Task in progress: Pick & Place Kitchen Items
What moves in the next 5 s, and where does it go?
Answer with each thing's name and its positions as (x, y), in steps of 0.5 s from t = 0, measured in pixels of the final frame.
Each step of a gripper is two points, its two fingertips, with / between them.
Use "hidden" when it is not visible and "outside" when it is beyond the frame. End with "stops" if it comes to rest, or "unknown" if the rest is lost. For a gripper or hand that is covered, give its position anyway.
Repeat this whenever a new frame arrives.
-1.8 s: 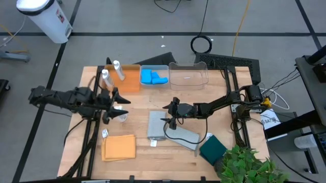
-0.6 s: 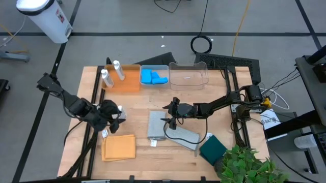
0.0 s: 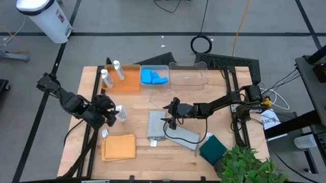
white plastic bottle: (121, 113) (121, 113) (121, 113) (121, 113) (121, 114) (122, 114) (126, 114) (133, 112) (143, 109) stops
robot's left gripper: (116, 106)/(120, 111) (113, 106)/(117, 111) (112, 106)/(117, 112) (112, 106)/(117, 112) (115, 109)/(120, 115) (115, 108)/(121, 114) (118, 109)/(120, 112) (134, 108)/(136, 111) (144, 106)/(144, 110) (145, 103)/(146, 109) (143, 100)/(144, 107)

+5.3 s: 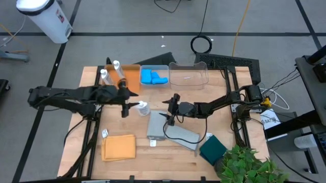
white plastic bottle: (143, 108) (143, 108) (143, 109) (143, 109) (143, 110) (143, 110) (143, 110) (143, 110) (143, 110) (141, 100) (136, 89)
robot's left gripper: (138, 96)/(139, 103) (127, 90)/(129, 97) (132, 93)/(134, 100) (138, 96)/(139, 103) (141, 103)/(142, 110) (142, 97)/(143, 104) (144, 103)/(145, 110) (143, 102)/(144, 109) (144, 104)/(144, 108) (140, 95)/(141, 99) (129, 78)/(131, 81)
robot's right gripper: (159, 112)/(162, 102) (155, 110)/(157, 102) (143, 114)/(143, 105) (143, 113)/(143, 110) (143, 112)/(143, 111) (143, 113)/(143, 112) (143, 113)/(143, 112) (143, 113)/(143, 112) (143, 113)/(144, 112) (145, 114)/(145, 106) (148, 117)/(149, 107)

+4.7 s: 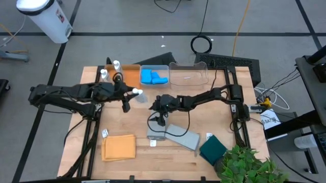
white plastic bottle: (140, 95) (134, 84) (129, 74) (129, 72) (131, 72) stops
robot's left gripper: (137, 90)/(139, 94) (122, 68)/(125, 71) (122, 64)/(126, 65) (129, 62)/(132, 64) (130, 64)/(134, 66) (128, 63)/(134, 65) (122, 66)/(127, 71) (119, 81)/(123, 87) (125, 92)/(126, 99) stops
robot's right gripper: (148, 117)/(148, 108) (148, 117)/(149, 107) (147, 116)/(148, 106) (147, 116)/(148, 106) (147, 116)/(148, 106) (147, 116)/(148, 106) (147, 116)/(148, 106) (150, 116)/(150, 105) (162, 119)/(162, 109) (163, 124)/(162, 114) (170, 133)/(167, 123)

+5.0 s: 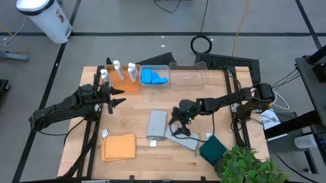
folded gray cloth: (182, 137) (182, 137) (181, 137) (179, 132) (177, 130) (175, 133) (175, 134) (175, 134) (174, 130) (173, 124) (172, 118)
robot's right gripper: (170, 133)/(167, 123) (179, 135)/(177, 125) (179, 141)/(175, 133) (175, 125)/(175, 124) (177, 123)/(177, 122) (170, 138)/(170, 131) (171, 135)/(171, 126) (170, 119)/(170, 113) (173, 127)/(172, 123) (173, 125)/(173, 125) (172, 112)/(172, 112)

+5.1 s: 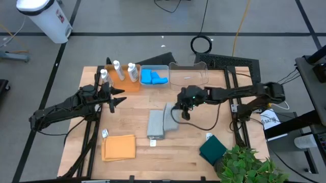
folded gray cloth: (172, 117) (176, 84) (183, 70) (181, 70) (177, 75) (179, 76) (182, 76) (186, 78) (189, 79) stops
robot's right gripper: (172, 106)/(172, 106) (186, 74)/(187, 74) (195, 63)/(195, 63) (181, 67)/(181, 67) (173, 70)/(174, 70) (181, 72)/(181, 72) (190, 73)/(190, 72) (198, 73)/(198, 73) (195, 75)/(198, 73) (188, 74)/(193, 71) (170, 83)/(174, 78)

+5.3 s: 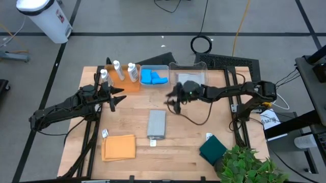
folded dark green cloth: (213, 150) (213, 150) (213, 150) (213, 150) (212, 150) (208, 148) (204, 145) (198, 139) (192, 130) (192, 127) (193, 122)
robot's right gripper: (164, 100)/(165, 94) (176, 143)/(174, 137) (203, 148)/(204, 145) (204, 147)/(204, 147) (204, 145)/(204, 145) (209, 148)/(209, 148) (209, 141)/(209, 141) (194, 128)/(194, 128) (181, 118)/(181, 118) (194, 134)/(194, 134) (195, 113)/(195, 113)

